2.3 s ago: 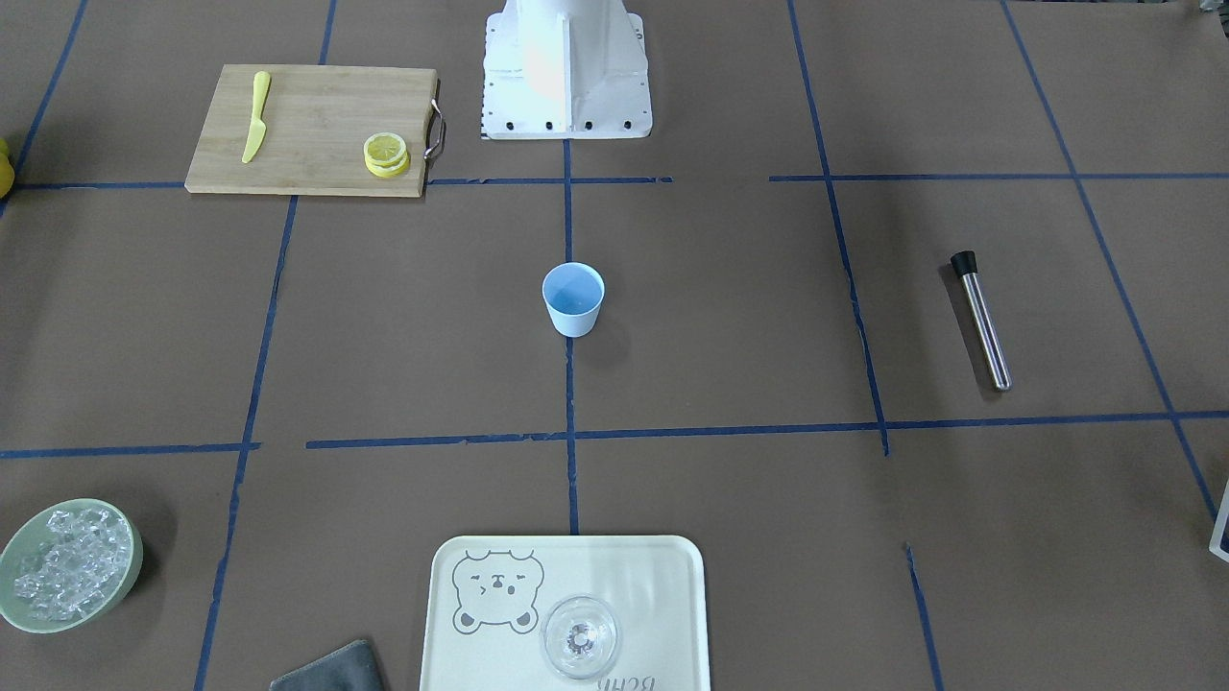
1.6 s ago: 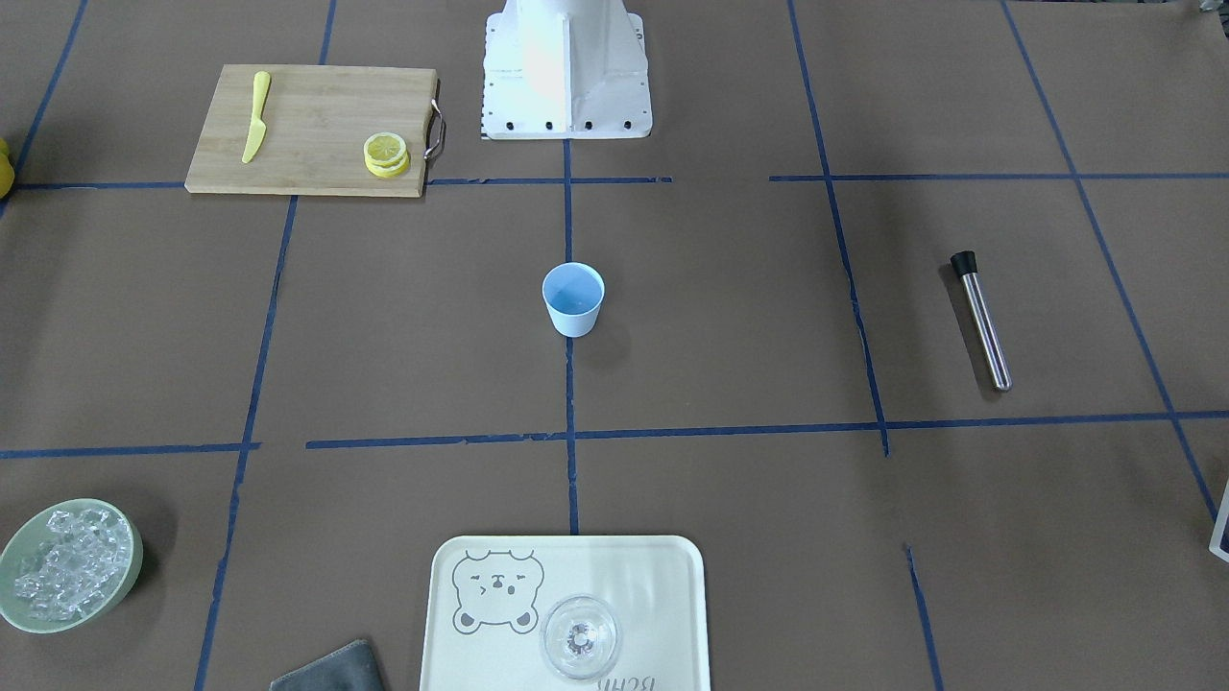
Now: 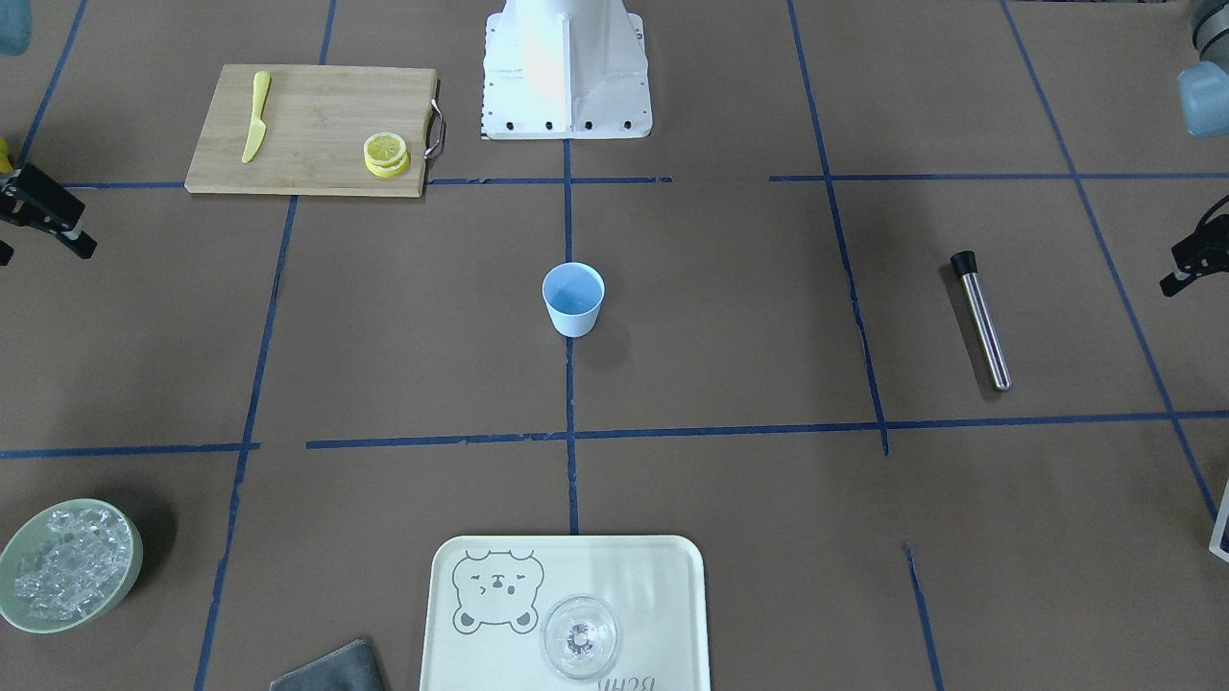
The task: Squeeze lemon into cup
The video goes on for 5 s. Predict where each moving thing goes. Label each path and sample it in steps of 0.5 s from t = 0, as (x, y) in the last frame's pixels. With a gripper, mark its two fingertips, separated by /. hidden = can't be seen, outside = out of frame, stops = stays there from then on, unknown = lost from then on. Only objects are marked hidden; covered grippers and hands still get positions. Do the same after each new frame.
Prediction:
robot's right gripper: (90, 253)/(13, 260) (222, 212)/(152, 217) (324, 187)/(258, 192) (386, 170)/(322, 173) (418, 156)/(357, 158) (418, 158)/(357, 159) (416, 160)/(356, 161) (416, 161)/(358, 162) (408, 165)/(367, 165) stops

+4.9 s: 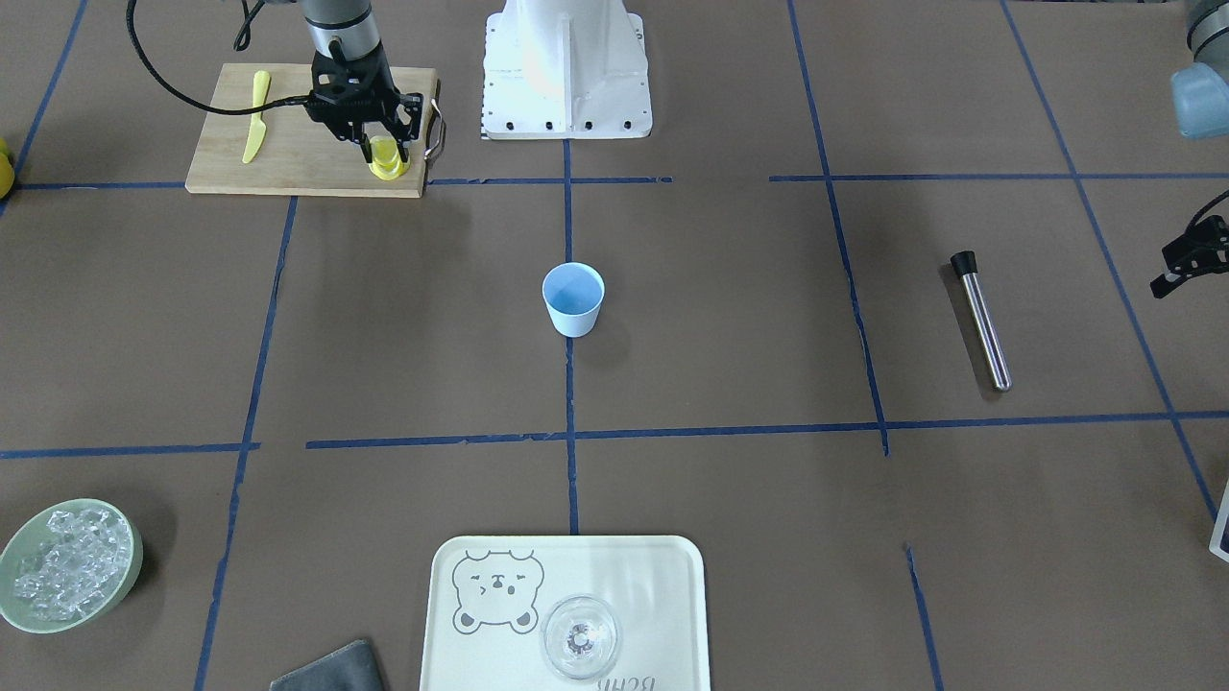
lemon slice: (384, 154) (391, 156) (398, 158) (404, 161) (452, 196) (504, 234) (554, 271) (564, 281) (608, 294) (655, 307) (675, 312)
light blue cup: (572, 299) (572, 299) (572, 299) (572, 299) (572, 299) (572, 299) (572, 299) (572, 299) (595, 302) (620, 304) (628, 305)
robot's right gripper: (402, 160)/(370, 160) (391, 153)/(365, 154) (389, 159)/(362, 159) (418, 161)/(389, 163) (483, 176)/(452, 177) (535, 227)/(501, 228) (575, 275)/(538, 274) (584, 285)/(548, 284) (588, 281)/(548, 279) (601, 276)/(534, 274) (604, 274)/(533, 271)

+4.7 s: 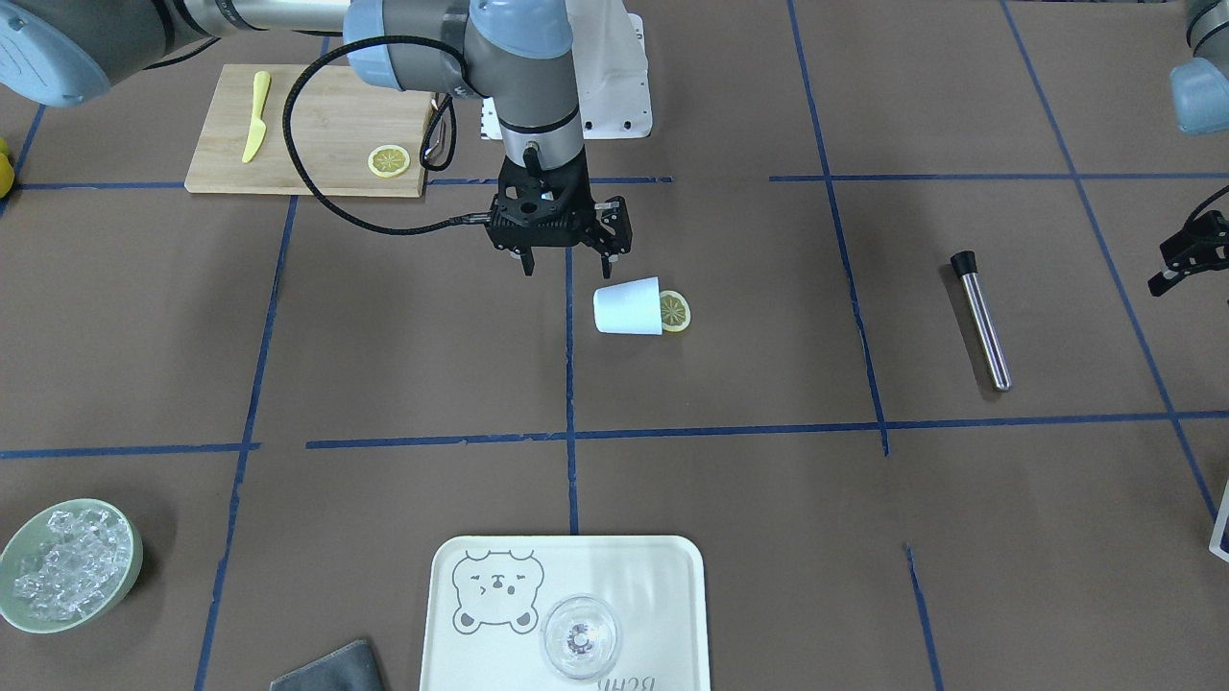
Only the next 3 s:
robot's right gripper: (604, 274)/(533, 272) (604, 273)/(533, 271) (604, 271)/(533, 269) (604, 269)/(533, 268) (594, 276)/(522, 274) (461, 305)/(384, 309) (218, 338)/(127, 352)

